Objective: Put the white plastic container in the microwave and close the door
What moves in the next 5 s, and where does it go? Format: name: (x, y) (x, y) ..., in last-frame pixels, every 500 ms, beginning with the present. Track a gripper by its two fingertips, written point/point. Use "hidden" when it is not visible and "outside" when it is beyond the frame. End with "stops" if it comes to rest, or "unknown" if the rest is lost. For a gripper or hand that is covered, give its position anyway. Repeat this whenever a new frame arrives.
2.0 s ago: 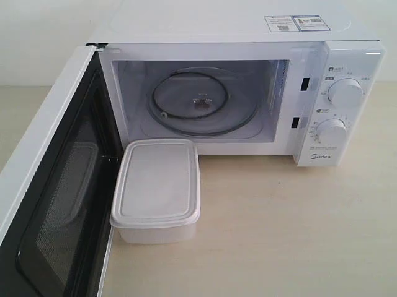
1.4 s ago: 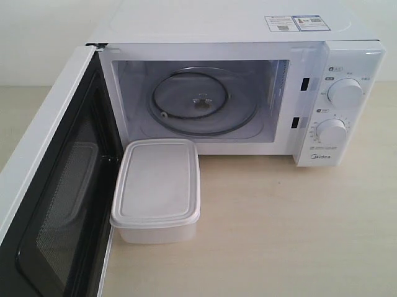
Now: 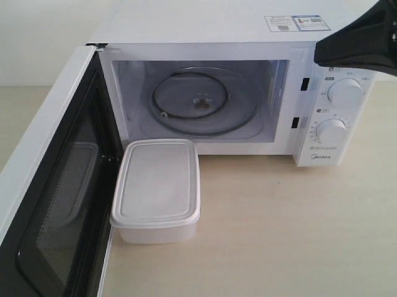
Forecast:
white plastic container: (156, 190) (156, 190) (156, 190) (156, 190) (154, 189) (163, 190) (198, 192) (235, 191) (217, 184) (198, 169) (196, 170)
white microwave door: (61, 184) (61, 184) (61, 184) (60, 184) (56, 183) (53, 183) stops
robot's right gripper: (317, 49)/(317, 50) (254, 123)/(254, 123) (201, 162)/(213, 174) (190, 167)/(203, 177) (184, 177)/(191, 182) (192, 176)/(197, 180) (228, 185)/(232, 187) (297, 167)/(301, 172) (280, 183)/(284, 189) (258, 176)/(263, 182) (246, 182)/(249, 188)

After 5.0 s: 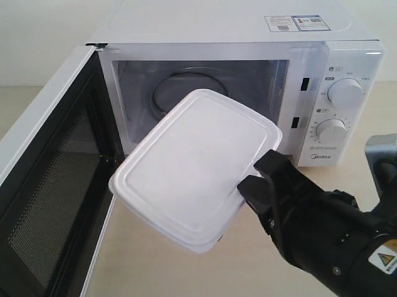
white plastic container: (196, 170) (212, 163) (203, 145) (199, 134) (196, 120) (193, 107) (193, 99) (196, 99) (198, 98) (196, 96) (194, 93)
robot's right gripper: (246, 182)/(249, 188) (256, 179)/(259, 185) (233, 164)/(236, 170) (225, 141)/(227, 146) (217, 124)/(220, 129) (214, 102)/(216, 108) (212, 104)/(214, 109) (211, 89)/(221, 113) (212, 124)/(221, 130) (191, 120)/(191, 120) (182, 114)/(182, 114)

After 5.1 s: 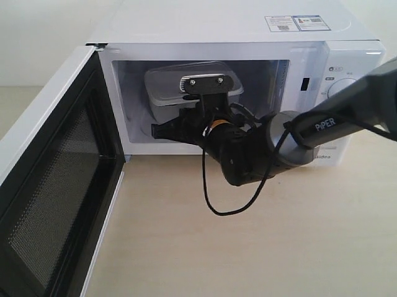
robot's right gripper: (181, 113)/(181, 113) (191, 125)/(191, 125) (226, 157)/(226, 157) (290, 197)/(290, 197) (309, 223)/(309, 223) (392, 109)/(393, 109) outside outside outside stops

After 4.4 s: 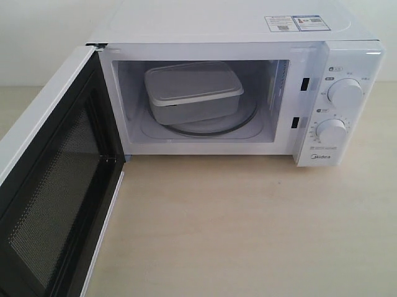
white microwave door: (52, 183) (52, 183) (52, 183) (52, 182) (51, 182) (51, 182) (53, 182) (65, 185) (77, 186) (69, 185) (57, 183)
robot's left gripper: outside outside outside outside outside outside outside (3, 170)/(5, 171) (58, 143)/(59, 145) (37, 99)/(39, 101) outside

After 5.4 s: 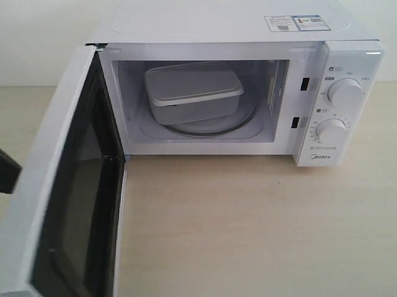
white microwave door: (70, 186) (119, 165) (168, 144) (208, 125) (208, 124) (208, 124) (208, 124) (208, 124) (208, 124) (208, 124) (209, 118)
robot's left gripper: (22, 181)/(23, 183) (95, 138)/(96, 140) (135, 127)/(137, 129) (124, 126)/(125, 128) (107, 111)/(108, 113) (97, 98)/(99, 100) (97, 95)/(99, 97) stops
robot's right gripper: outside outside outside outside outside outside outside (342, 64)/(342, 64) (267, 88)/(267, 88) (261, 98)/(261, 98) (270, 85)/(270, 85)

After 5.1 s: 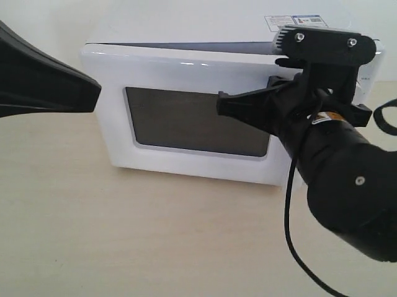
white microwave door: (209, 116) (208, 111) (206, 107) stops
robot's left gripper: (97, 94)/(99, 96) (97, 93)/(99, 95) (97, 91)/(99, 93) (97, 91)/(99, 93) (113, 78)/(114, 79) (84, 18)/(84, 19) outside outside outside stops
robot's right gripper: (273, 82)/(273, 82) (287, 67)/(287, 67) (276, 58)/(276, 58) (275, 60)/(276, 60) (330, 70)/(330, 70) outside outside stops

